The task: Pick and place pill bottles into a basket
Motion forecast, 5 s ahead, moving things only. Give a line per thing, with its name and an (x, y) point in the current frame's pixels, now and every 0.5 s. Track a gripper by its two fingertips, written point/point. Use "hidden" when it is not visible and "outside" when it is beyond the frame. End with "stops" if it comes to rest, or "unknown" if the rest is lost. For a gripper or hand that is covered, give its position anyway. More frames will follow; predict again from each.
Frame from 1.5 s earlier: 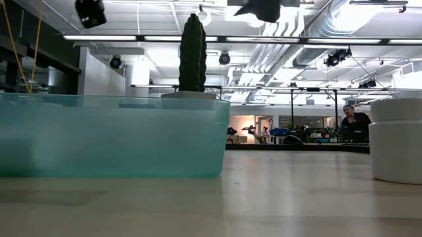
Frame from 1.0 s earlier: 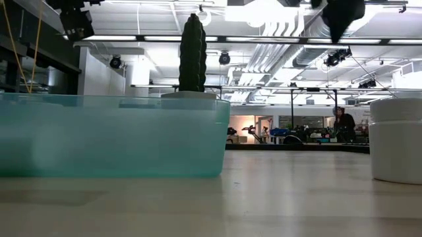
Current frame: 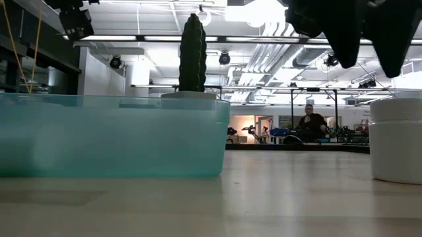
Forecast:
white pill bottle: (403, 141) (403, 141) (403, 141) (403, 141) (403, 141) (403, 141) (403, 141) (403, 141) (403, 141) (390, 140) (381, 140)
robot's left gripper: (88, 28)/(79, 5) (83, 22)/outside (80, 20)/outside (79, 21)/outside (79, 21)/outside (75, 22)/outside stops
robot's right gripper: (350, 71)/(391, 79) (329, 66)/(384, 80) (351, 104)/(411, 107) (365, 116)/outside (371, 116)/(420, 111) (369, 116)/(415, 112) (371, 115)/(417, 111) (371, 115)/(416, 111) (371, 114)/(406, 113) (373, 137)/(407, 134) (374, 152)/(400, 149)

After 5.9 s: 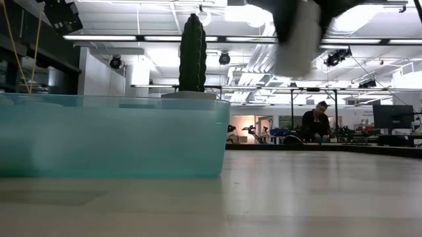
white pill bottle: (297, 38) (238, 36) (179, 33) (120, 30) (150, 65) (179, 100) (184, 115) (183, 126) (182, 134) (181, 136) hidden
robot's right gripper: (290, 51)/(314, 58) (189, 16)/(211, 32) (122, 38)/(145, 60) (108, 22)/(128, 44) (168, 59)/(183, 73) (180, 99)/(192, 106) (180, 110)/(191, 116) (177, 122)/(189, 127) (176, 133)/(188, 137) (175, 131)/(189, 137) (168, 128)/(185, 137)

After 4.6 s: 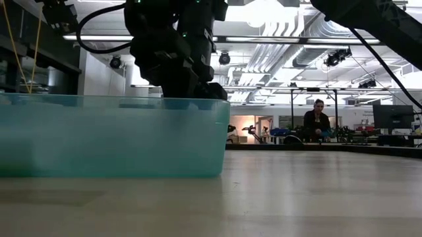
robot's left gripper: (73, 24)/outside (73, 24)/outside (73, 24)/outside (73, 24)/outside (73, 24)/outside (73, 25)/(63, 0) (52, 16)/outside outside outside outside outside
robot's right gripper: (174, 131)/(189, 137) (163, 126)/(182, 136) (149, 114)/(175, 134) (121, 106)/(147, 128) (131, 91)/(155, 111) (156, 21)/(175, 47) (188, 1)/(205, 23) (194, 9)/(210, 26) (194, 10)/(210, 27) (194, 15)/(210, 30) (194, 18)/(210, 32)

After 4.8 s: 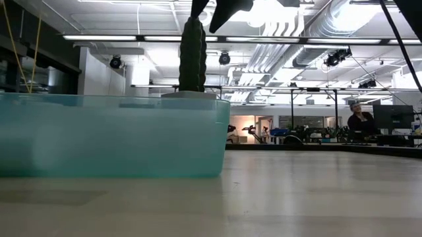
robot's right gripper: (194, 18)/(210, 32) (194, 19)/(210, 32) (210, 25)/(223, 37) (211, 26)/(223, 36) (212, 26)/(222, 36) (212, 26)/(221, 36) (212, 26)/(221, 36) (213, 26)/(221, 36) stops

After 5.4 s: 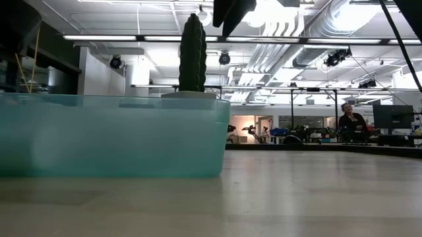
robot's left gripper: outside outside outside outside outside outside outside outside (30, 53)/(28, 32) (89, 45)/(91, 26) (90, 46)/(92, 28)
robot's right gripper: (217, 28)/(225, 37) (217, 27)/(225, 37) (218, 27)/(225, 37) (218, 27)/(225, 37) (218, 27)/(225, 37) (218, 27)/(225, 37) (233, 15)/(233, 27) outside outside/(304, 1) outside/(302, 6) outside/(309, 25)

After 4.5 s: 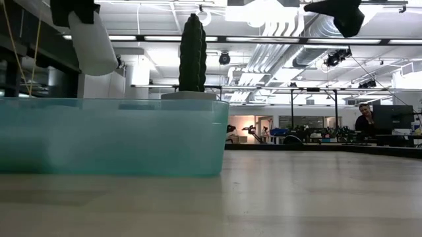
white pill bottle: (92, 42) (94, 44) (96, 45) (94, 50) (90, 56) (86, 62) (106, 87) (116, 111) (113, 132) stops
robot's left gripper: (89, 45)/(91, 26) (90, 46)/(92, 28) (92, 47)/(95, 31) (93, 48)/(97, 32) (92, 48)/(96, 32) (88, 58)/(88, 43) (106, 86)/(106, 75) (121, 103)/(120, 94) (116, 125)/(113, 120) (119, 123)/(112, 108) (150, 98)/(144, 72)
robot's right gripper: outside/(302, 6) outside/(309, 25) (310, 8)/(306, 31) (315, 29)/(309, 50) (325, 34)/(316, 58) (328, 54)/(320, 76) (331, 63)/(323, 85) (331, 66)/(324, 88) stops

